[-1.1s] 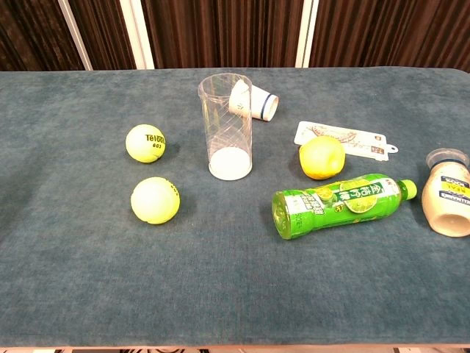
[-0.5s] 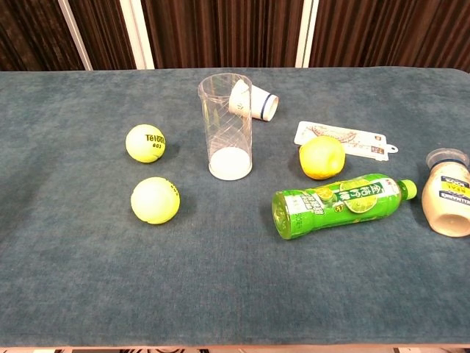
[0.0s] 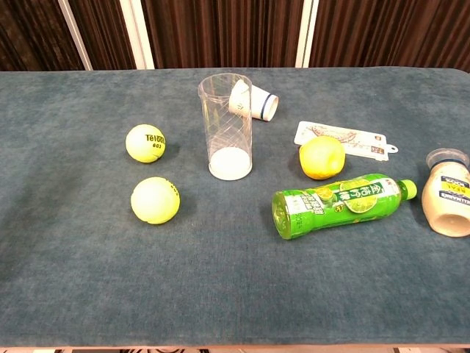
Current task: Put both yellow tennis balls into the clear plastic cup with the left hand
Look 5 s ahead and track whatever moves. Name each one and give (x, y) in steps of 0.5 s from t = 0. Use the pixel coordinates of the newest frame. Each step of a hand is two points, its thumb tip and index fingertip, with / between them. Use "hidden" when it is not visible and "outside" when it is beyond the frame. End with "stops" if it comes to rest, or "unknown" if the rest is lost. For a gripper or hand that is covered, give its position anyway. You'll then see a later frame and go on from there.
yellow tennis ball: (155, 200) (155, 200) (155, 200) (155, 200) (154, 200) (152, 176) (159, 53) (186, 30) (214, 47) (220, 85) (224, 151)
left robot hand: outside (80, 194)/(142, 109) (101, 211)/(165, 132) (129, 236)/(195, 166) (134, 240)/(192, 183) (148, 204)/(178, 176) (163, 89)/(192, 48) (188, 64)/(216, 27) (212, 76)/(240, 41) (211, 89)/(243, 49) (200, 73)/(236, 19)

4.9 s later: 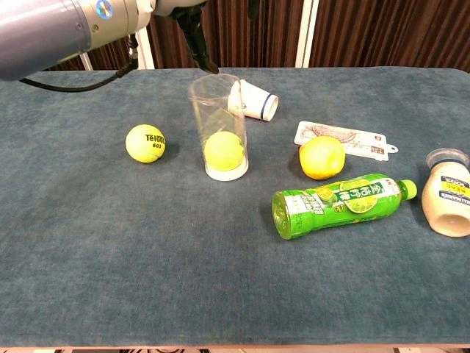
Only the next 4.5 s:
yellow tennis ball: (145, 143) (145, 143) (145, 143) (145, 143) (145, 144) (146, 139) (165, 90) (197, 37) (207, 58) (216, 98)
left robot hand: (217, 72)/(253, 19) (134, 76)/(169, 20) (117, 138)/(150, 93) (120, 157)/(154, 114) (130, 163)/(160, 128) (141, 159)/(165, 132) (164, 112)/(186, 79) (196, 63)/(220, 21) (206, 84)/(228, 42) (206, 82)/(234, 32)

